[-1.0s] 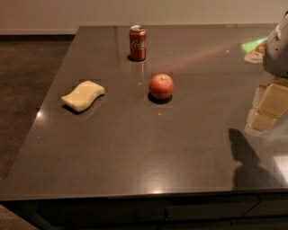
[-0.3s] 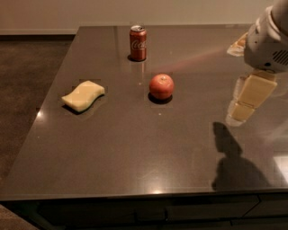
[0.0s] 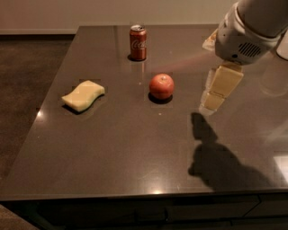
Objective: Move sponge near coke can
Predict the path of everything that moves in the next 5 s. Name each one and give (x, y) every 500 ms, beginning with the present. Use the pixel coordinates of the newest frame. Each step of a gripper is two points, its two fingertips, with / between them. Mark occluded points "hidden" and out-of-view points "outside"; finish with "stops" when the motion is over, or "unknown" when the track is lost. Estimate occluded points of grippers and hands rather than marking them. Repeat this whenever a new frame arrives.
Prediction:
yellow sponge: (83, 96) (83, 96) (83, 96) (83, 96) (83, 96) (83, 96) (83, 96) (84, 96) (85, 96) (93, 88) (101, 80)
robot gripper: (205, 112)/(204, 46) (170, 103)/(171, 44) (141, 101)/(143, 46) (118, 104)/(121, 51) (102, 110)/(106, 59) (91, 115)/(96, 64) (86, 117)/(90, 67) (86, 112)/(89, 77) (89, 105)/(90, 87) (97, 97)/(98, 80) (103, 88)/(105, 72)

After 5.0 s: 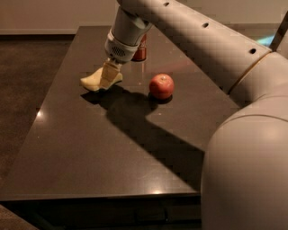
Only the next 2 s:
yellow sponge: (101, 80) (118, 72) (135, 64) (141, 63) (144, 62)
robot gripper: (103, 88)/(105, 72) (119, 80)/(120, 64) (135, 71)/(135, 57) (141, 70)/(141, 55) (144, 69)/(144, 55)

